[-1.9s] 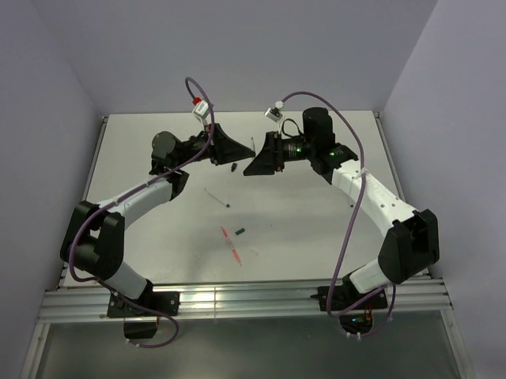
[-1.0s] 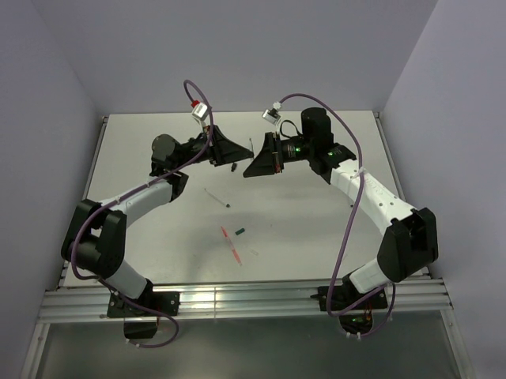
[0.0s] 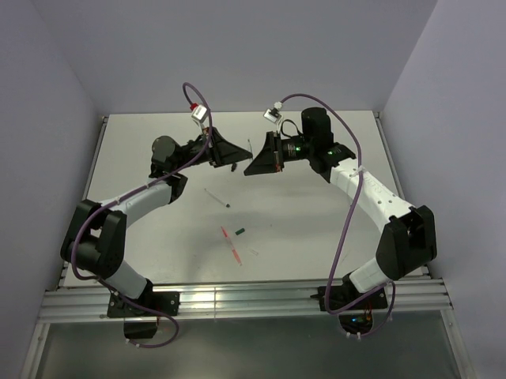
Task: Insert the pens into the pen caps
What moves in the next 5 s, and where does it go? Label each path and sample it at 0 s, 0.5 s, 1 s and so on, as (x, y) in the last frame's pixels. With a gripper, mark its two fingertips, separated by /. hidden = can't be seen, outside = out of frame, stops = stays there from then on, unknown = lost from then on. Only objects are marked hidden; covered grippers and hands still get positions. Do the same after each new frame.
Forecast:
white pen with black tip: (251, 153) (270, 149) (296, 152) (300, 154) (300, 155) (300, 156) (300, 157) (290, 152) (265, 150) (241, 148) (221, 146)
black pen cap: (234, 167) (234, 167) (234, 167) (234, 167) (234, 167) (234, 167) (233, 167) (232, 149) (225, 136) (218, 123) (212, 112)
robot's left gripper: (251, 154)/(251, 154) (219, 104)/(232, 102) (198, 106)/(220, 112) (208, 134)/(229, 139) (222, 155)/(237, 159) (229, 162)/(239, 165) (235, 165)/(237, 166) (235, 145)/(235, 145) (205, 94)/(205, 94) (209, 107)/(209, 106) (210, 104)/(210, 104)
robot's right gripper: (245, 172)/(245, 172) (257, 168)/(257, 168) (291, 168)/(292, 168) (295, 170)/(297, 169) (295, 170)/(296, 170) (294, 171)/(296, 171) (294, 172)/(295, 172) (285, 167)/(286, 166) (236, 153)/(237, 151) (220, 166)/(221, 164) (217, 164)/(217, 163)

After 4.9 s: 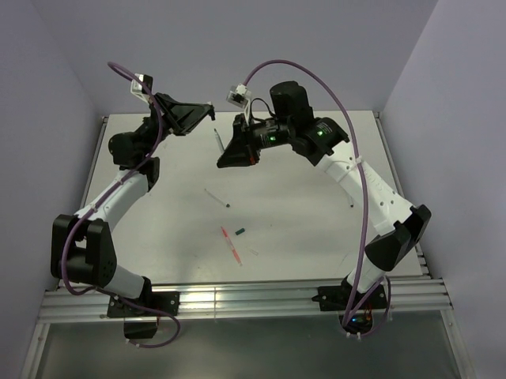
robot's left gripper: (210, 105)/(210, 105) (210, 106)/(209, 106) (206, 105)/(205, 105) (204, 106)/(204, 106) (211, 111)/(211, 111) (211, 111)/(211, 111) (212, 111)/(212, 111) (211, 110)/(211, 110) (210, 110)/(210, 110) (211, 111)/(211, 111) (214, 115)/(214, 115)

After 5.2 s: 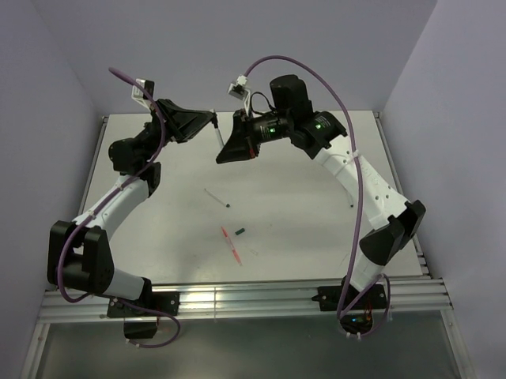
white pen with black tip: (221, 140) (221, 144) (221, 147) (221, 152) (223, 162) (224, 169) (224, 161) (224, 160) (265, 173) (308, 187) (336, 199)
black pen cap: (214, 119) (214, 123) (214, 127) (215, 132) (220, 143) (223, 149) (222, 140) (222, 140) (262, 157) (305, 174) (332, 189)
robot's left gripper: (214, 114)/(214, 114) (211, 115)/(211, 115) (214, 121)/(214, 121) (213, 127)/(213, 127) (225, 139)/(224, 139) (224, 144)/(224, 144) (222, 135)/(222, 135) (222, 133)/(221, 134) (221, 130)/(214, 135) (194, 110)/(208, 119) (189, 135)/(208, 139)
robot's right gripper: (216, 159)/(217, 158) (213, 159)/(213, 158) (215, 163)/(215, 162) (218, 167)/(218, 166) (218, 157)/(222, 149) (225, 152)/(230, 142) (222, 156)/(225, 150) (220, 151)/(220, 150) (226, 154)/(226, 154) (307, 164)/(307, 164) (334, 195)/(334, 195)

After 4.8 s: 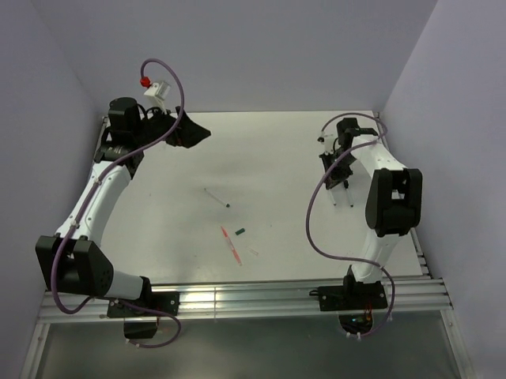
white pen with black tip: (331, 194) (340, 202) (342, 197) stops
black pen cap: (328, 184) (336, 191) (339, 187) stops
robot's left gripper: (192, 127)/(209, 132) (186, 138)/(206, 141) (184, 137)/(205, 139) (184, 136)/(205, 138) (184, 136)/(205, 138) (194, 149)/(207, 165) (229, 206)/(235, 218) (237, 217)/(243, 227) (226, 194)/(232, 206) (217, 185)/(212, 198) (224, 196)/(218, 205)
robot's right gripper: (328, 187)/(328, 187) (338, 198)/(338, 198) (339, 193)/(339, 193) (341, 192)/(341, 192) (337, 188)/(344, 188) (319, 154)/(339, 151) (315, 173)/(336, 170) (319, 174)/(341, 172) stops

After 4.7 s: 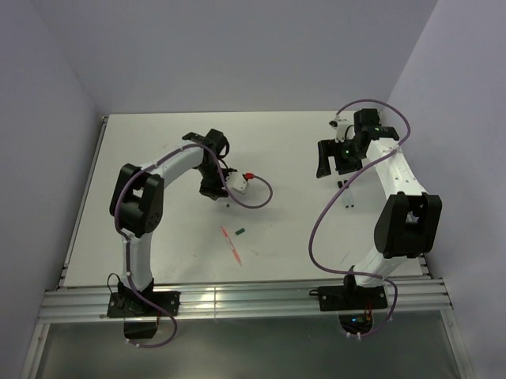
white pen with green tip: (217, 197) (217, 197) (214, 197) (213, 191) (226, 172) (231, 173) (236, 174) (238, 175) stops
robot's left gripper: (221, 189)/(216, 200) (222, 198)/(217, 206) (215, 195)/(212, 201) (211, 199)/(211, 199) (224, 174)/(223, 174) (232, 171)/(232, 171) (235, 173)/(235, 173) (237, 174)/(237, 174) (237, 176)/(237, 176) (236, 177)/(236, 177) (238, 174)/(232, 180)
robot's right gripper: (317, 176)/(338, 173) (317, 177)/(338, 174) (317, 179)/(337, 176) (308, 178)/(326, 176) (267, 179)/(279, 173) (244, 190)/(255, 184) (232, 191)/(241, 187) (232, 192)/(236, 190) (234, 196)/(238, 195) (236, 198)/(239, 197) (238, 197)/(239, 196)

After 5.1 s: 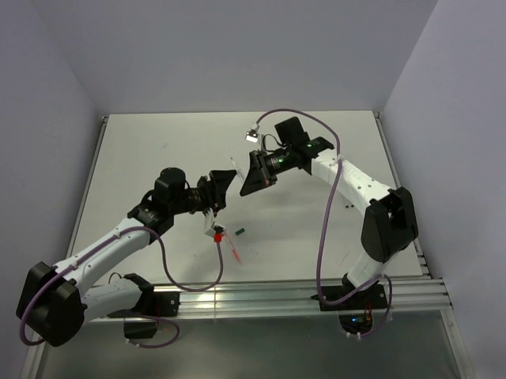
white pen with green tip: (240, 174) (275, 151) (300, 140) (306, 143) (308, 144) (308, 145) (279, 166) (251, 188) (234, 203) (231, 204) (230, 204)
green pen cap: (240, 231) (240, 231) hidden hidden (240, 231) hidden (192, 171) (199, 177) (210, 187) stops
robot's left gripper: (235, 172)/(229, 179) (220, 174)/(216, 193) (238, 229)/(241, 240) (237, 229)/(241, 235) (235, 229)/(239, 234) (239, 231)/(239, 231) (210, 181)/(210, 181) (198, 171)/(198, 171) (207, 184)/(207, 184) stops
robot's right gripper: (241, 194)/(242, 193) (273, 162)/(274, 163) (295, 161)/(297, 160) (302, 162)/(304, 161) (304, 164)/(306, 164) (304, 164)/(307, 164) (287, 180)/(289, 179) (247, 223)/(248, 221) (241, 220)/(242, 217) stops

